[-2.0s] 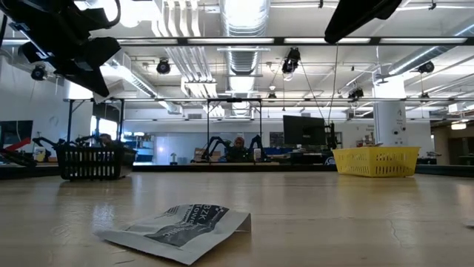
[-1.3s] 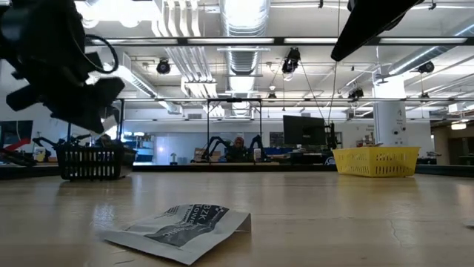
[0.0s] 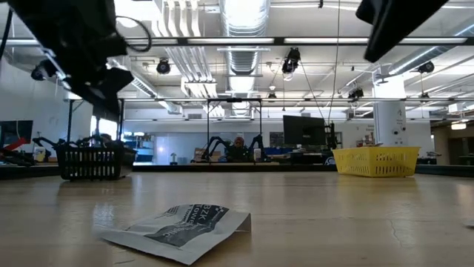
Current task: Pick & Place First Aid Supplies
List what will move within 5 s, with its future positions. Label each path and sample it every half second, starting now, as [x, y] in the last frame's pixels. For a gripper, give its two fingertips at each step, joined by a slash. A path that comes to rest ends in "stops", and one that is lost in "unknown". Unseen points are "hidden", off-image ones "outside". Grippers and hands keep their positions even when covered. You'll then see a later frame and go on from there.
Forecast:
white antiseptic towelette packet: [473, 225] [473, 225] [473, 225] [453, 220] [406, 207] [352, 197] [324, 195] stops
robot's left gripper: [108, 111]/[118, 114] [164, 74]/[170, 71] [169, 84]/[164, 73] [238, 83]/[239, 75] [256, 106]/[261, 105] [261, 114]/[266, 114] [268, 128]/[268, 129] [271, 126]/[271, 126] [293, 114]/[293, 114] [313, 138]/[313, 138] [321, 142]/[321, 142]
robot's right gripper: [374, 55]/[368, 60] outside/[472, 27] outside outside [449, 215]/[449, 215] [348, 201]/[348, 200] [321, 173]/[321, 173] [370, 129]/[370, 129] [406, 146]/[406, 146] [417, 135]/[417, 135] [404, 135]/[404, 136]

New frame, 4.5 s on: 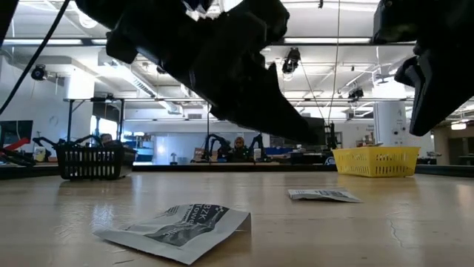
robot's left gripper: [313, 138]/[313, 138] [321, 142]/[321, 142] [301, 170]/[301, 170] [300, 170]/[300, 170] [294, 179]/[294, 179] [310, 159]/[310, 159] [315, 192]/[315, 192] [319, 172]/[319, 172] [307, 205]/[307, 205] [303, 212]/[303, 212] [302, 214]/[302, 214]
robot's right gripper: [417, 135]/[417, 135] [404, 135]/[404, 136] [359, 149]/[359, 149] [342, 157]/[342, 157] [336, 155]/[337, 155] [330, 155]/[331, 155] [332, 156]/[333, 156] [332, 155]/[336, 159] [332, 154]/[335, 158] [334, 158]/[340, 167] [334, 188]/[342, 196]

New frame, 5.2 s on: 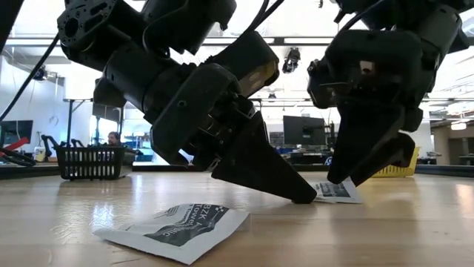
white antiseptic towelette packet: [326, 189] [326, 185] [328, 173] [330, 140] [331, 99] [347, 109] [362, 131] [358, 146] [357, 151] stops
robot's left gripper: [303, 214]/[303, 214] [303, 213]/[303, 213] [289, 183]/[289, 183] [275, 140]/[277, 139] [236, 79]/[233, 73] [222, 92]/[217, 86] [221, 91]/[216, 84] [220, 92]/[215, 85] [199, 79]/[183, 64] [205, 79]/[184, 57] [202, 163]/[163, 145]
robot's right gripper: [333, 185]/[339, 194] [342, 188]/[342, 189] [339, 170]/[339, 171] [350, 146]/[350, 146] [337, 93]/[337, 93] [354, 110]/[354, 110] [363, 128]/[363, 128] [363, 130]/[365, 130] [359, 127]/[365, 129] [338, 98]/[341, 101] [333, 75]/[334, 80]

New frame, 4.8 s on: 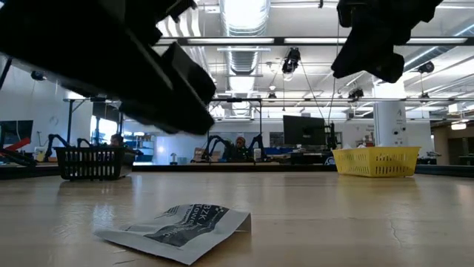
white BZK towelette packet: [181, 230] [194, 221] [237, 191] [237, 186] stops
robot's left gripper: [204, 122]/[170, 97] [204, 221]/[180, 221] [238, 188]/[246, 188] [241, 162]/[253, 159] [225, 159]/[229, 163] [218, 171]/[218, 171] [220, 174]/[220, 174] [208, 190]/[208, 190] stops
robot's right gripper: [334, 73]/[335, 78] [333, 90]/[334, 94] [342, 88]/[343, 92] [321, 114]/[323, 118] [296, 110]/[298, 115] [263, 119]/[266, 123] [261, 149]/[264, 152] [254, 159]/[258, 162] [259, 168]/[265, 172] [254, 166]/[267, 175] [239, 182]/[253, 192]

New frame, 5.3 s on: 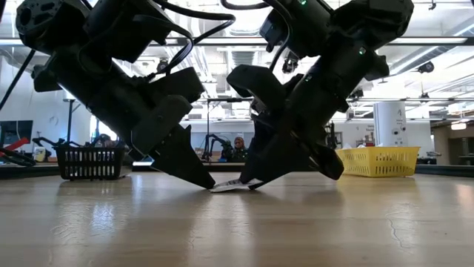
white BZK towelette packet: [237, 185] [234, 173] [257, 177] [295, 136] [320, 111] [340, 123] [360, 135] [364, 143] [361, 144] stops
robot's left gripper: [208, 191]/[208, 191] [210, 185]/[210, 185] [210, 183]/[213, 184] [214, 133]/[218, 131] [206, 73]/[204, 66] [187, 41]/[187, 40] [155, 23]/[155, 22] [132, 3]/[132, 3] [114, 4]/[114, 4] [108, 33]/[108, 33] [98, 40]/[98, 40]
robot's right gripper: [243, 185]/[248, 189] [241, 165]/[242, 166] [263, 174]/[264, 174] [301, 130]/[301, 130] [325, 104]/[325, 104] [354, 118]/[354, 118] [368, 132]/[368, 132] [369, 136]/[373, 137] [362, 121]/[372, 123] [328, 81]/[335, 88] [309, 34]/[311, 42]

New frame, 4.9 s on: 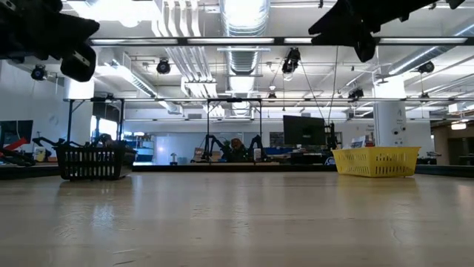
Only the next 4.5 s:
robot's left gripper: [99, 39]/[99, 39] [87, 39]/[87, 39] [85, 41]/[85, 41] [85, 46]/[85, 46] [84, 51]/[84, 51] [83, 55]/[83, 55] stops
robot's right gripper: [308, 36]/[311, 44] [326, 13]/[327, 20] [347, 31]/[348, 36] [354, 16]/[352, 21] [364, 33]/[362, 37] [368, 51]/[366, 54] [368, 71]/[366, 74] stops

